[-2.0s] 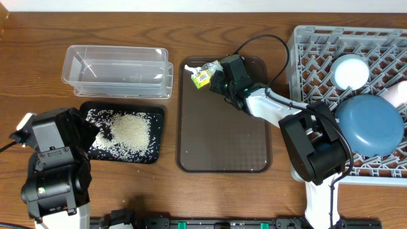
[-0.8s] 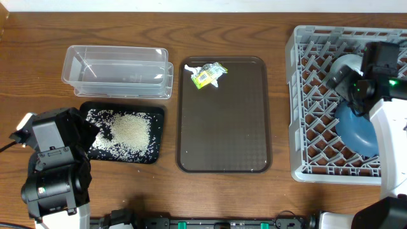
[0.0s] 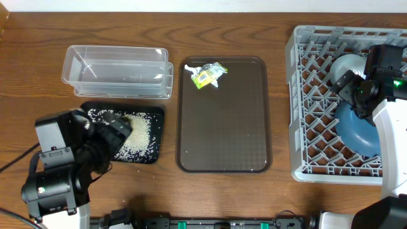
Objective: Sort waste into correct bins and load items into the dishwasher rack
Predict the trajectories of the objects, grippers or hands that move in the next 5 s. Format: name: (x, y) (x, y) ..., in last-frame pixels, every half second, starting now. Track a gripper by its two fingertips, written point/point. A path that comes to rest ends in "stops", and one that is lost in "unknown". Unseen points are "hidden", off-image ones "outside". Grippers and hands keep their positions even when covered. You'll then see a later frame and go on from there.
left gripper: (105, 114)/(130, 129) (178, 103)/(189, 125) (196, 67)/(221, 84) (201, 71)/(225, 95) (203, 72)/(224, 94) (203, 73)/(223, 92) (205, 69)/(225, 88) (186, 56)/(218, 76) (189, 66)/(219, 90) (191, 67)/(215, 89) (195, 70)/(213, 88)

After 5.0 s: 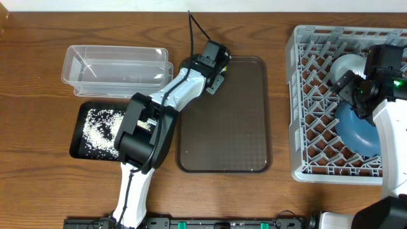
yellow-green snack wrapper: (211, 73) hidden hidden (126, 64) (129, 62) (133, 61) (137, 64) stops
left gripper: (195, 70)/(213, 88) (204, 73)/(220, 92) (171, 69)/(186, 84) (133, 63)/(147, 73) (112, 61)/(130, 69) (107, 60)/(130, 70) (103, 60)/(129, 72) (81, 73)/(113, 89) (79, 121)/(114, 137) (73, 178)/(104, 173) (89, 161)/(122, 157)

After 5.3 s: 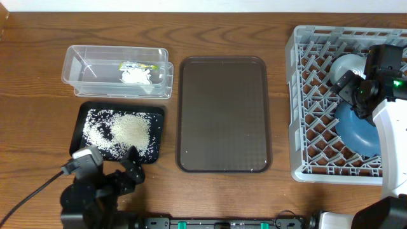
left gripper: (99, 150)/(134, 147) (103, 134)/(144, 130) (106, 130)/(144, 128) stops
right gripper: (333, 89)/(348, 72) (333, 89)/(348, 72) (333, 89)/(348, 72) (333, 89)/(348, 72) (333, 89)/(348, 72) (333, 89)/(348, 72) (333, 91)/(350, 72) (328, 96)/(350, 84) (313, 107)/(344, 109) (303, 121)/(336, 124) (302, 126)/(336, 129)

